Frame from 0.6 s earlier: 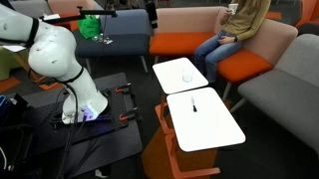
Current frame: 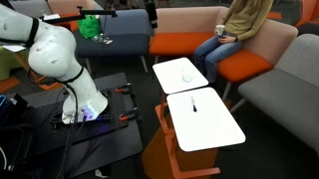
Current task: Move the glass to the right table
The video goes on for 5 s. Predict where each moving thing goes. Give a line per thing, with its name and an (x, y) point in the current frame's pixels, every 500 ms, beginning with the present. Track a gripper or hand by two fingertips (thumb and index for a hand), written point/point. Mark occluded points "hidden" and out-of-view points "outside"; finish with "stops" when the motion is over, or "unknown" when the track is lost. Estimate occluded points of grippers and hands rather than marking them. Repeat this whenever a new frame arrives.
clear drinking glass: (187, 75) (187, 75) (187, 75) (187, 75) (187, 75) (187, 75) (188, 75) (189, 74) (190, 71) (192, 69) (190, 73)
white paper cup: (220, 30) (220, 32) (219, 34) stops
hand on the left: (218, 29)/(218, 32) (218, 31)/(217, 34) (218, 33)/(217, 36) stops
gripper: (156, 27)/(152, 15) (170, 32)/(165, 21) (187, 50)/(182, 41) (196, 62)/(193, 53) (190, 70)/(189, 62) (190, 76)/(189, 68) (188, 80)/(188, 74) (189, 76)/(189, 73) (189, 74)/(189, 74) (192, 70)/(192, 69) (188, 71)/(188, 70)

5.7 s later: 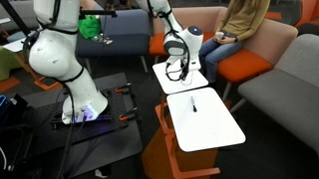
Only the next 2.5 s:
clear drinking glass: (187, 78) (182, 83) (182, 87) (185, 91) stops
gripper: (184, 80)/(184, 80) (179, 85)/(179, 85) (178, 89)/(179, 89) (182, 92)/(182, 91) (181, 93)/(181, 93) (180, 95)/(184, 90)

